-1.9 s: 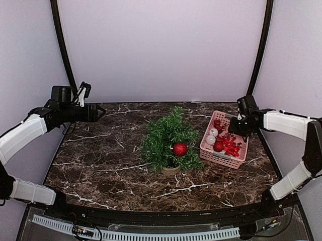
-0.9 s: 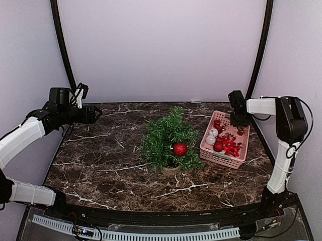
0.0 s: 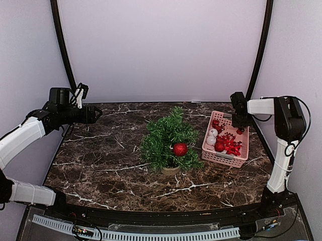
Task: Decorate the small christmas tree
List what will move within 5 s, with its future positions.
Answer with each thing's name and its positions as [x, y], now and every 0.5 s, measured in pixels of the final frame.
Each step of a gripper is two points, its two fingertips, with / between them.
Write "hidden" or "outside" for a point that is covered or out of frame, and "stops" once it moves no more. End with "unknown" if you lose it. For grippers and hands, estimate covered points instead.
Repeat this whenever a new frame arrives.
red and gold drum ornament: [240, 131] [237, 124] [236, 120] [223, 114] [205, 110] [179, 108] [152, 111] [151, 111] [150, 112] stops
robot's left gripper: [89, 112]/[102, 113] [90, 112]/[102, 113] [90, 109]/[102, 111] [99, 106]/[109, 111] [115, 104]/[122, 110] [140, 107]/[145, 115] [145, 107]/[148, 113] [151, 113]/[154, 118] [153, 110]/[154, 115] [155, 112]/[156, 114] [154, 110]/[155, 111]
robot's right gripper: [243, 125]/[243, 125] [243, 119]/[243, 119] [239, 114]/[239, 114] [228, 106]/[228, 106] [205, 100]/[205, 100] [178, 96]/[178, 96] [157, 99]/[157, 99] [155, 98]/[155, 98] [154, 100]/[154, 100] stops

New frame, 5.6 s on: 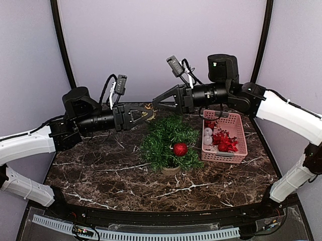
red and gold drum ornament: [148, 114] [142, 135] [137, 153] [136, 157] [138, 155] [146, 148] [151, 147] [151, 147] [151, 149] [150, 151] [148, 155]
robot's left gripper: [151, 112]/[152, 112] [144, 137]/[146, 138] [141, 154]/[142, 155] [140, 157]/[141, 157] [138, 156]/[139, 157] [133, 143]/[135, 149] [145, 133]/[146, 138] [147, 132]/[147, 135] [149, 135]/[148, 136] [148, 139]/[148, 139] [146, 146]/[146, 146]
robot's right gripper: [153, 104]/[154, 103] [157, 114]/[161, 106] [141, 148]/[143, 139] [136, 151]/[136, 150] [140, 148]/[140, 148] [148, 137]/[148, 137] [150, 137]/[150, 137] [151, 138]/[151, 138] [151, 138]/[151, 138] [154, 140]/[154, 140] [154, 148]/[154, 148]

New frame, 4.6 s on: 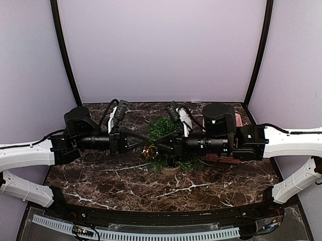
red and gold drum ornament: [150, 152] [147, 156] [143, 158] [146, 152] [150, 146] [154, 146] stops
robot's left gripper: [147, 140]/[147, 140] [145, 148]/[145, 148] [141, 149]/[141, 149] [143, 141]/[143, 141] [151, 133]/[151, 133] [153, 136]/[153, 136] [154, 135]/[154, 135] [155, 133]/[155, 133] [156, 132]/[156, 132] [157, 133]/[157, 133] [158, 133]/[158, 133]
robot's right gripper: [155, 143]/[155, 143] [153, 150]/[153, 150] [149, 150]/[149, 150] [149, 145]/[149, 145] [158, 137]/[158, 137] [161, 139]/[161, 139] [159, 137]/[159, 137] [161, 136]/[161, 136] stops

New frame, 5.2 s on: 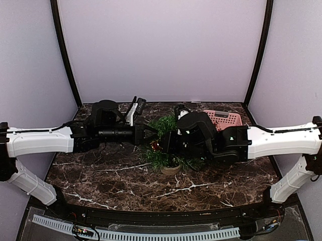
red and gold drum ornament: [156, 146] [155, 147] [157, 147] [160, 148] [163, 149] stops
robot's left gripper: [158, 133]/[158, 133] [149, 130]/[153, 130] [140, 125]/[146, 126] [137, 125]/[143, 126] [131, 124]/[144, 126] [122, 124]/[136, 125] [104, 114]/[117, 114] [84, 112]/[97, 110] [81, 113]/[96, 111] stops
robot's right gripper: [162, 138]/[162, 138] [161, 139]/[161, 139] [159, 138]/[165, 139] [157, 136]/[165, 137] [160, 134]/[171, 134] [185, 118]/[200, 118] [221, 102]/[235, 107] [228, 123]/[237, 125] [209, 128]/[215, 128] [208, 131]/[210, 131] [209, 132]/[209, 132]

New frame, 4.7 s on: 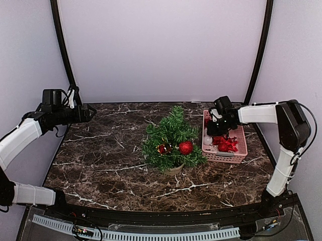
white ball ornament: [208, 132] [210, 128] [212, 101] [186, 108] [159, 115] [140, 121] [140, 120] [139, 120] [139, 121] [139, 121] [139, 125]
robot's left gripper: [81, 113]/[96, 112] [81, 114]/[95, 112] [98, 109]/[108, 112] [130, 110]/[131, 119] [143, 117]/[139, 128] [147, 116]/[142, 124] [146, 116]/[142, 122] [145, 115]/[143, 120] [143, 117]/[144, 121] stops
robot's right gripper: [208, 133]/[209, 133] [213, 124]/[213, 124] [216, 98]/[216, 98] [167, 106]/[167, 106] [148, 112]/[148, 112] [147, 113]/[147, 113] [146, 113]/[146, 113] [148, 117]/[149, 112] [163, 111]/[168, 106] [154, 115]/[158, 111] [154, 113]/[155, 112]

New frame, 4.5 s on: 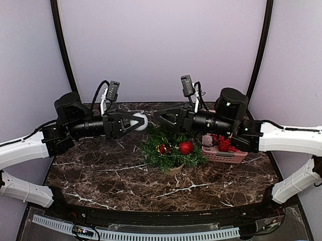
white ball ornament: [139, 122] [139, 125] [139, 128] [141, 133] [142, 138] [144, 134] [150, 130] [150, 129] stops
robot's left gripper: [143, 118]/[143, 121] [143, 119]/[143, 121] [141, 126]/[143, 129] [143, 130]/[147, 133] [143, 139]/[148, 141] [147, 131]/[152, 133] [151, 128]/[156, 130] [151, 129]/[156, 131] [153, 127]/[157, 128] stops
robot's right gripper: [154, 115]/[157, 112] [154, 113]/[154, 112] [154, 110]/[154, 110] [154, 122]/[154, 122] [157, 128]/[157, 128] [160, 122]/[160, 122] [164, 117]/[164, 117] stops

